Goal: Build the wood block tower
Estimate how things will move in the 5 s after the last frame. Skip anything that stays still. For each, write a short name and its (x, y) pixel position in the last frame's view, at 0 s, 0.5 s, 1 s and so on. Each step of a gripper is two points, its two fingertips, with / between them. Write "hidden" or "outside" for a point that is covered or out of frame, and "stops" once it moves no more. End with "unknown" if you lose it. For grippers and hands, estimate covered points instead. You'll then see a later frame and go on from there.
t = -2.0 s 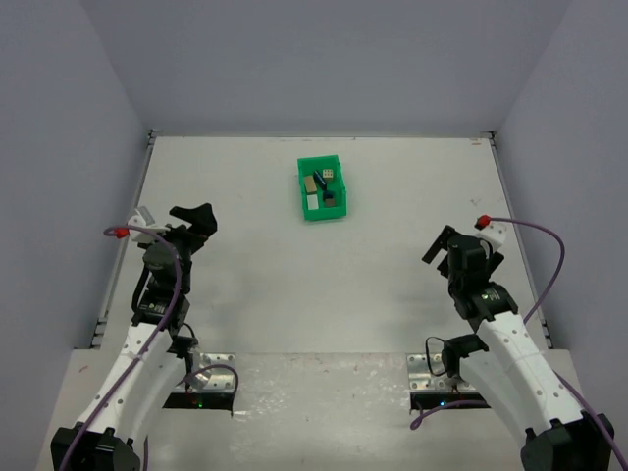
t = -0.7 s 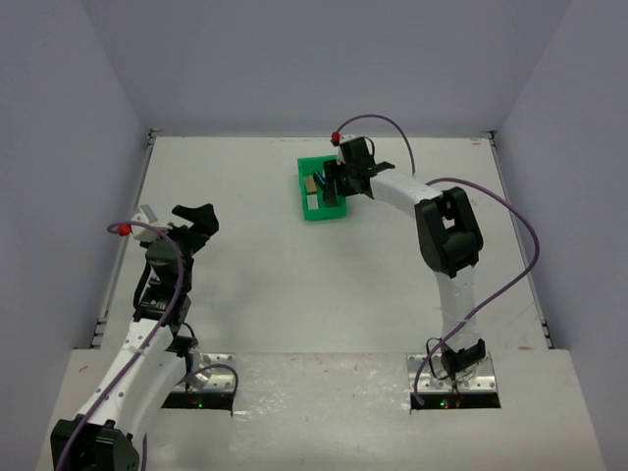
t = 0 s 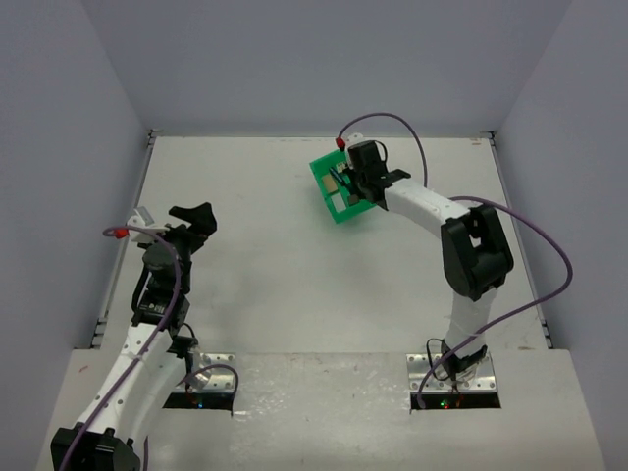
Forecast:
green plastic bin: (343, 185) (364, 185) (379, 201) (377, 206) (372, 211) (368, 219) (374, 215) (384, 146) (439, 152) (434, 166) (429, 175)
white rectangular block: (339, 202) (362, 192) hidden hidden hidden hidden hidden (335, 248) stops
blue rectangular block: (338, 177) hidden hidden hidden hidden (309, 221) stops
tan rectangular block: (330, 184) (349, 176) hidden hidden hidden hidden hidden (347, 247) stops
blue triangular block: (350, 189) hidden hidden (313, 238) hidden (307, 240) hidden (307, 240) stops
light wooden cube: (341, 167) hidden hidden hidden hidden hidden hidden (321, 241) stops
dark olive cube: (353, 199) hidden hidden (329, 260) (320, 275) hidden hidden (320, 275) stops
robot's left gripper: (183, 223)/(206, 205) (181, 225)/(204, 205) (182, 225)/(205, 205) (183, 226)/(206, 206) (187, 225)/(211, 206) (190, 225)/(215, 207) (190, 225)/(214, 207) (189, 224)/(213, 206) (196, 222)/(221, 206) (205, 217)/(230, 202) (208, 217)/(233, 203)
robot's right gripper: (365, 185)/(368, 184) (390, 178)/(392, 175) (385, 186)/(385, 184) (385, 196)/(384, 193) (373, 206)/(372, 203) (360, 221)/(358, 219) (364, 219)/(362, 216) (395, 142)/(398, 140) (459, 155)/(462, 156) (451, 173)/(453, 174) (445, 178)/(451, 180)

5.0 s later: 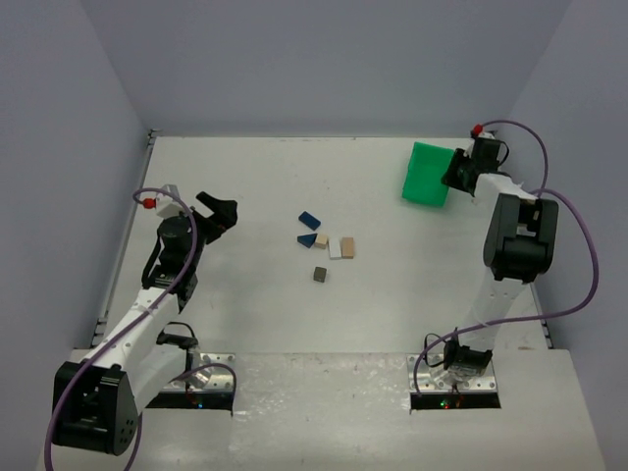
white rectangular block: (335, 248) (335, 248) (335, 248) hidden (335, 248) hidden (342, 242) hidden hidden hidden (384, 287)
robot's left gripper: (208, 217)/(233, 203) (209, 214)/(234, 202) (217, 217)/(241, 207) (217, 218)/(242, 207) (218, 219)/(242, 208) (218, 219)/(242, 208) (231, 223)/(256, 213) (276, 220)/(306, 215) (292, 221)/(323, 217) (294, 224)/(324, 220) (299, 219)/(321, 215)
robot's right gripper: (444, 177)/(452, 181) (426, 147)/(457, 154) (332, 222)/(362, 211) (321, 259)/(346, 242) (322, 254)/(338, 243) (333, 259)/(340, 255) (348, 253)/(355, 251) (382, 293)/(389, 292) (375, 291)/(392, 292) (370, 288)/(398, 288) (371, 284)/(403, 286)

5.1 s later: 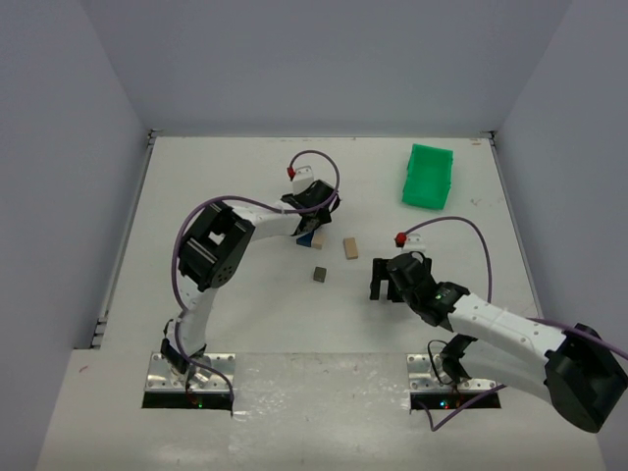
robot's left gripper: (301, 219)/(319, 216) (307, 216)/(314, 216) (341, 225)/(349, 226) (360, 263)/(367, 266) (368, 271)/(375, 274) (371, 275)/(378, 278) (373, 276)/(380, 278) (373, 276)/(381, 278) (372, 276)/(383, 280) (368, 255)/(382, 259) (366, 268)/(366, 268)
robot's right gripper: (372, 284)/(404, 286) (375, 283)/(407, 286) (390, 283)/(421, 292) (418, 282)/(448, 301) (419, 286)/(449, 304) (418, 284)/(448, 302) (417, 284)/(447, 302) (416, 284)/(447, 302) (415, 284)/(445, 301) (407, 281)/(438, 295) (395, 284)/(424, 291)

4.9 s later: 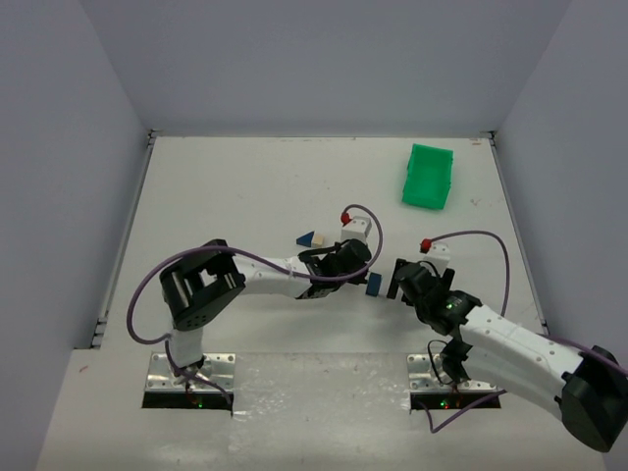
dark olive cube: hidden hidden hidden hidden hidden hidden (320, 275) (320, 275) hidden (310, 252) (345, 191)
robot's left gripper: (366, 266)/(366, 266) (366, 269)/(366, 269) (364, 272)/(364, 272) (365, 275)/(365, 275) (368, 276)/(368, 276) (362, 272)/(362, 272) (294, 209)/(328, 208) (240, 227)/(271, 219) (240, 225)/(271, 217) (241, 226)/(271, 217) (230, 226)/(261, 216)
robot's right gripper: (395, 282)/(425, 290) (406, 289)/(414, 291) (398, 281)/(404, 283) (392, 280)/(399, 282) (394, 281)/(401, 283) (398, 283)/(406, 285) (374, 260)/(405, 259) (313, 284)/(332, 260) (314, 284)/(324, 269) (314, 260)/(317, 254) (340, 192)/(343, 185)

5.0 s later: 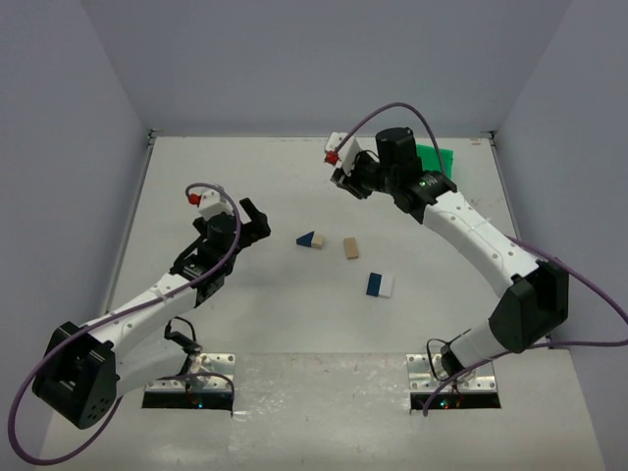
dark olive cube: (342, 185) (371, 254) (373, 276) (375, 283) stops
robot's left gripper: (232, 226)/(263, 216) (223, 231)/(254, 219) (223, 231)/(254, 219) (224, 233)/(255, 221) stops
robot's right gripper: (336, 183)/(340, 175) (374, 264)/(376, 257) (372, 281)/(374, 274) (374, 288)/(376, 281) stops

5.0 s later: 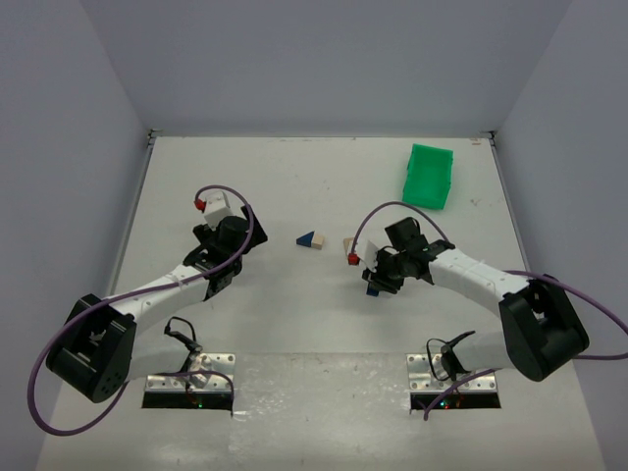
light wooden cube: (318, 241) (318, 241) (318, 241) (318, 241) (318, 241) (318, 241) (318, 241) hidden (322, 233) (391, 247) (401, 260)
robot's left gripper: (224, 236)/(256, 225) (225, 237)/(256, 225) (225, 236)/(256, 225) (225, 236)/(256, 225) (223, 221)/(254, 209) (220, 222)/(251, 210) (219, 223)/(250, 211) (220, 223)/(250, 211) (217, 223)/(248, 211) (214, 221)/(246, 210) (209, 218)/(241, 206)
robot's right gripper: (375, 289)/(377, 280) (374, 288)/(377, 279) (375, 291)/(379, 278) (370, 291)/(379, 261) (326, 216)/(337, 184) (319, 246)/(330, 219) (317, 250)/(329, 225) (317, 241)/(322, 231) (323, 229)/(325, 221) (397, 232)/(399, 225) (401, 264)/(404, 256)

